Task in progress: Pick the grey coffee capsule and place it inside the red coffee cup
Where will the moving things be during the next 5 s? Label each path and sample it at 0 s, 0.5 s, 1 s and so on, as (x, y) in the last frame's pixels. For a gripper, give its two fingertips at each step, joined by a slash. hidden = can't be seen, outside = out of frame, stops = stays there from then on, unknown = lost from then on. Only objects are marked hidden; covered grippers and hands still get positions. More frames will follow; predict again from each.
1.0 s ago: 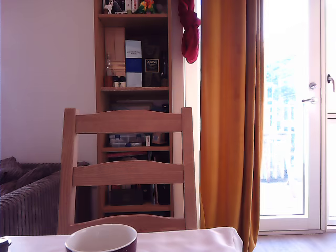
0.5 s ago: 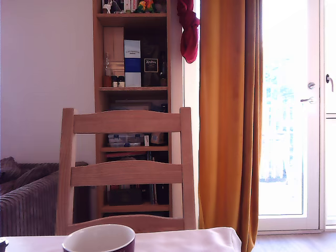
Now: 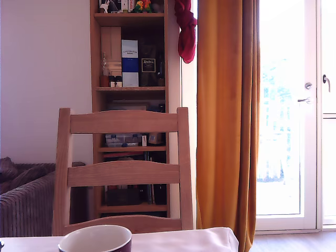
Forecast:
grey coffee capsule: hidden hidden hidden hidden hidden hidden (51, 182) (72, 191) (82, 208) (74, 214) hidden
gripper: outside outside outside/(4, 214) outside/(14, 243) outside outside (19, 223)/(36, 216) (75, 194)/(92, 186) (80, 213)/(99, 204) (69, 222)/(91, 211) (66, 223)/(104, 204)

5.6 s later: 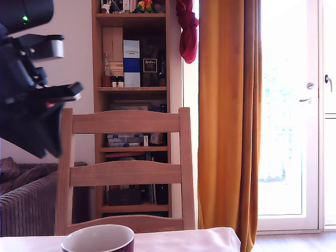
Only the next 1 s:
gripper: (46, 158)/(60, 157) (25, 126)/(26, 126) unknown

